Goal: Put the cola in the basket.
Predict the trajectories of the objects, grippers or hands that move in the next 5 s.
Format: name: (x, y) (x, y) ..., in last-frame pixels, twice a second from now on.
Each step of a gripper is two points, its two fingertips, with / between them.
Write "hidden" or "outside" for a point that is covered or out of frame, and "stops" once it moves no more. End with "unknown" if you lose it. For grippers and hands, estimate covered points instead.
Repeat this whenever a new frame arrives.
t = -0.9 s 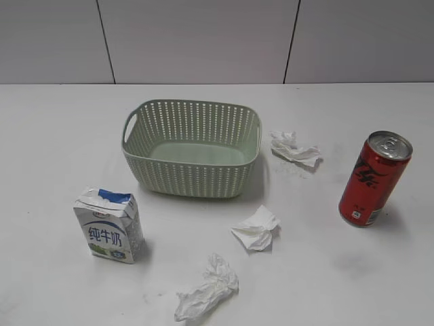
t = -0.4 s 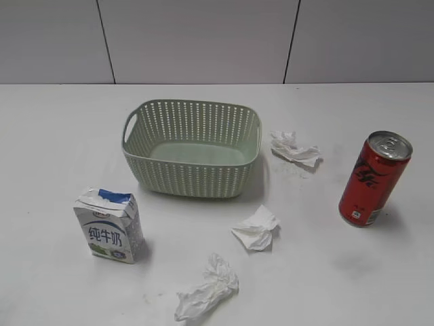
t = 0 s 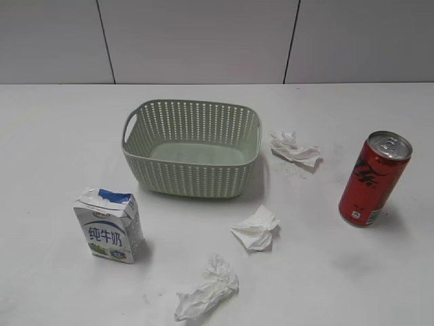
red cola can: (375, 179) (375, 179) (375, 179) (375, 179) (376, 178) (377, 166) (343, 148) (257, 133) (171, 117) (171, 134) (170, 134)
robot's right gripper: outside outside (407, 143)/outside (373, 151)/(414, 148) (357, 167)/(395, 166) (354, 174)/(387, 173) (354, 119)/(388, 114) (249, 38)/(281, 26) (153, 119)/(179, 103) (151, 145)/(177, 129) (121, 64)/(157, 51)

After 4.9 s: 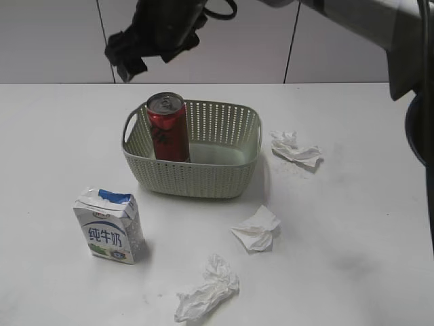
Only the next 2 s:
robot's right gripper: (122, 83)/(158, 67) (251, 28)/(285, 24) (374, 6)/(410, 10) outside outside

